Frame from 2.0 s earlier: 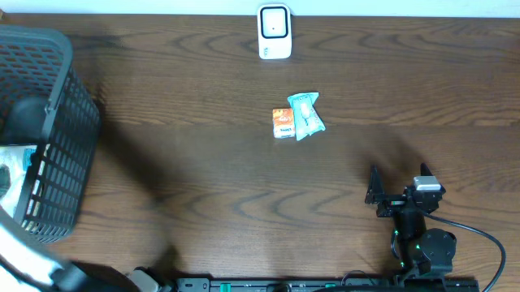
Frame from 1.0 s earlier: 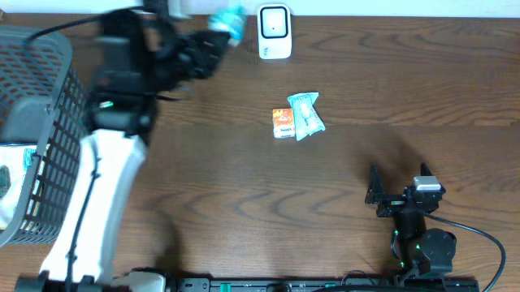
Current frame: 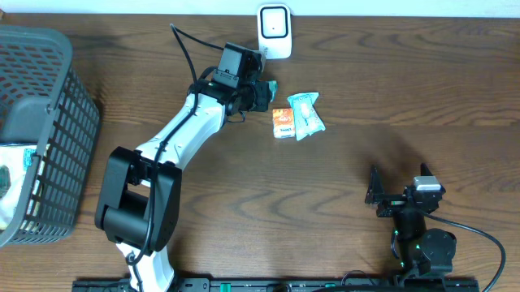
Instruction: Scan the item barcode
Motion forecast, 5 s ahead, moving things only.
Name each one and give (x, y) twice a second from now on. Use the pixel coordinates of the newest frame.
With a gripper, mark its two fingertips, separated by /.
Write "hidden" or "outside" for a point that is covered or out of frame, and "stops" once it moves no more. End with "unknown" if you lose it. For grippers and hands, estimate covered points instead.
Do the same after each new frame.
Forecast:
small teal tissue pack: (266, 93) (263, 107) (262, 112) stops
robot's left gripper: (258, 94)/(270, 95) (252, 75)/(275, 78) (210, 85)/(247, 86) (204, 102)/(242, 105) (136, 118)/(180, 111) (109, 139)/(153, 123) (113, 167)/(160, 149) (86, 123)/(138, 104) outside outside outside

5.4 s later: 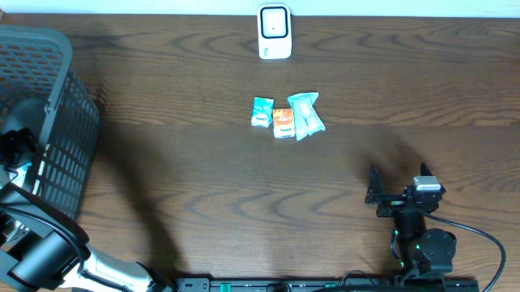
white snack bag with blue edges: (10, 182) hidden hidden hidden hidden hidden hidden (8, 75) (68, 44) (174, 67) (208, 103)
robot's left gripper: outside/(36, 152) (9, 179)/(52, 168) (1, 183)/(43, 173) (14, 180)/(33, 175) (17, 175)/(19, 174) outside outside outside (43, 2)/(44, 1) (177, 75)/(178, 74) (205, 91)/(208, 89)

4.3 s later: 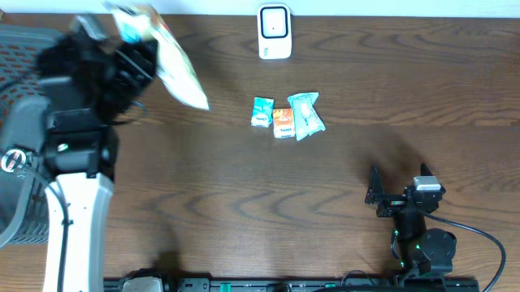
white snack bag with blue edges: (162, 55) (197, 91) (214, 106) stops
robot's left gripper: (157, 49)/(158, 48) (202, 88)/(204, 87) (196, 91)/(226, 75) (138, 46)/(181, 29) outside outside outside/(4, 142) outside/(16, 145) outside/(19, 146) (5, 176)/(21, 148) (10, 175)/(23, 151)

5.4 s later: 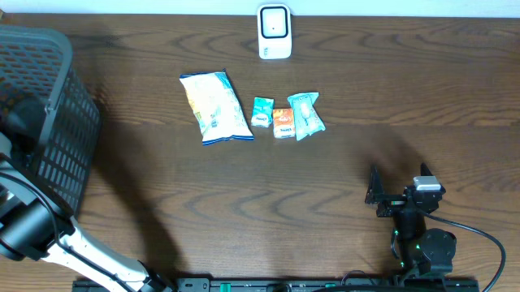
white snack bag with blue edges: (216, 107) (216, 107) (216, 107) (216, 107) (216, 107) (216, 107) (216, 107) (211, 103) (207, 100) stops
dark green box with round white logo: hidden hidden hidden hidden hidden (275, 146) (271, 149) (259, 143) (253, 137) stops
robot's left gripper: (12, 174)/(22, 154) outside outside (199, 57)/(219, 45) (279, 102)/(300, 98) (265, 144)/(288, 143) (261, 149)/(283, 150) (248, 137)/(271, 137) (242, 131)/(271, 129) (198, 130)/(243, 126) (159, 171)/(208, 170)

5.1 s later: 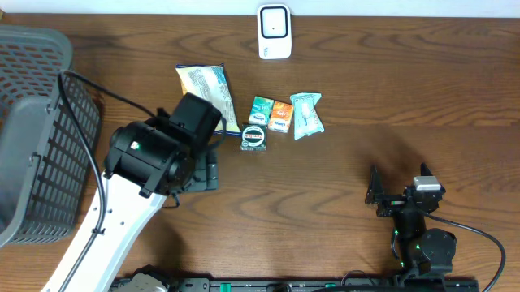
robot's left gripper: (151, 177)/(201, 176) (80, 200)/(128, 173) (62, 212)/(106, 178) stops
robot's right gripper: (375, 166)/(419, 164) (375, 166)/(419, 164) (375, 166)/(419, 164) (370, 164)/(413, 157) (374, 171)/(398, 154) (453, 190)/(475, 162) (429, 80)/(503, 56) (333, 63)/(375, 37) (291, 98)/(309, 93) (300, 110)/(300, 110) (329, 124)/(329, 124)

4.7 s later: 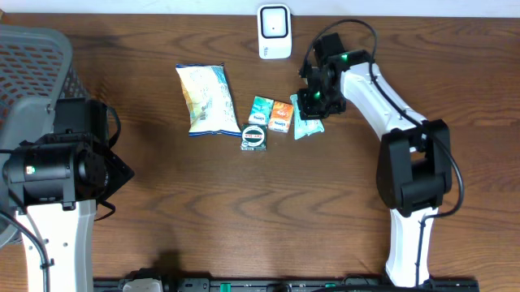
light blue wipes packet: (307, 115) (310, 115) (310, 115) (311, 116) (332, 124) (341, 127) stops
robot's right gripper: (304, 118)/(304, 118) (346, 119)/(346, 119) (303, 91)/(304, 91) (308, 109)/(308, 109) (337, 123)/(337, 123) (320, 123)/(349, 115) (324, 135)/(348, 124) (331, 136)/(343, 131) (331, 134)/(346, 127) (330, 128)/(344, 121) (337, 132)/(337, 132)

